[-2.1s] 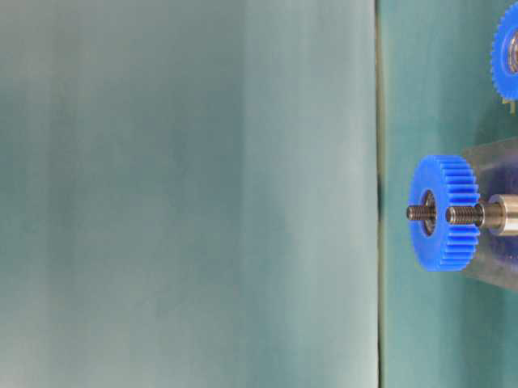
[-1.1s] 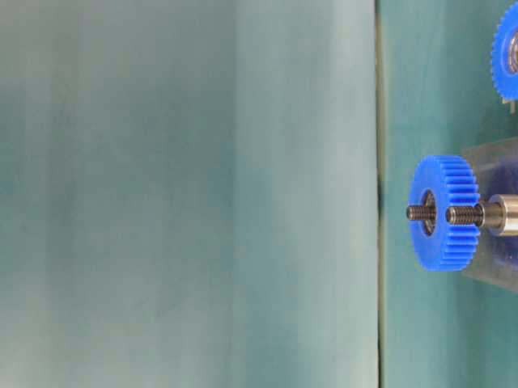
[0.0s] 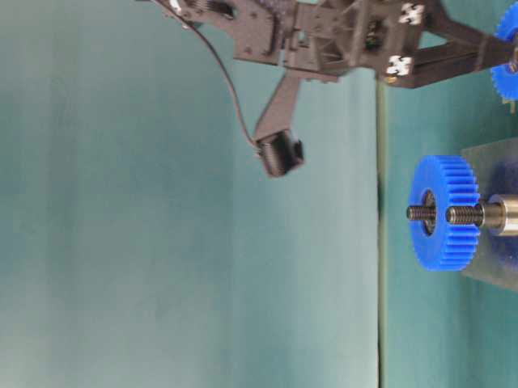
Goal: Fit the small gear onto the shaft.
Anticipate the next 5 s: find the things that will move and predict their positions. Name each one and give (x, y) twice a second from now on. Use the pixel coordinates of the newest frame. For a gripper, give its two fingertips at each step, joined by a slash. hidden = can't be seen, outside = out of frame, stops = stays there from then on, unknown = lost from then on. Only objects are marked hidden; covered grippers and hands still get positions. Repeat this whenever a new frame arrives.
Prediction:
small blue gear: (515, 51) (467, 81) (419, 110) (411, 147) (432, 189) (450, 223) (448, 220) (448, 218) (465, 216) stops
black robot gripper: (515, 53)/(503, 48) (460, 82)/(449, 77) (406, 110)/(395, 106) (396, 146)/(385, 141) (418, 187)/(406, 182) (436, 221)/(424, 214) (435, 215)/(423, 210) (435, 212)/(424, 208) (444, 215)/(425, 205) (446, 212)/(425, 201) (445, 207)/(426, 198)

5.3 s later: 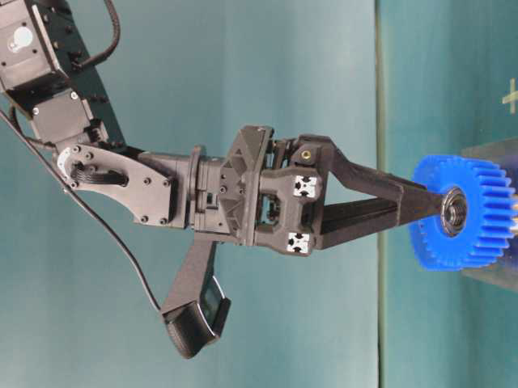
black robot gripper: (444, 204)/(427, 196) (445, 204)/(428, 196) (446, 204)/(429, 195) (441, 203)/(426, 194) (415, 202)/(407, 191) (408, 194)/(402, 186) (428, 179)/(419, 175) (398, 190)/(391, 187) (393, 211)/(388, 207) (434, 203)/(428, 200) (450, 184)/(442, 182)

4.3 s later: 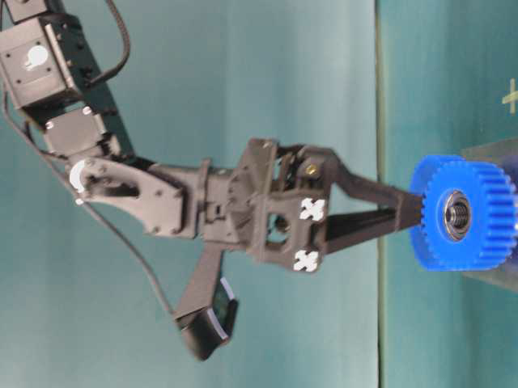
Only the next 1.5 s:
black robot gripper: (427, 210)/(422, 207) (443, 192)/(436, 190) (459, 174)/(450, 172) (475, 155)/(464, 155)

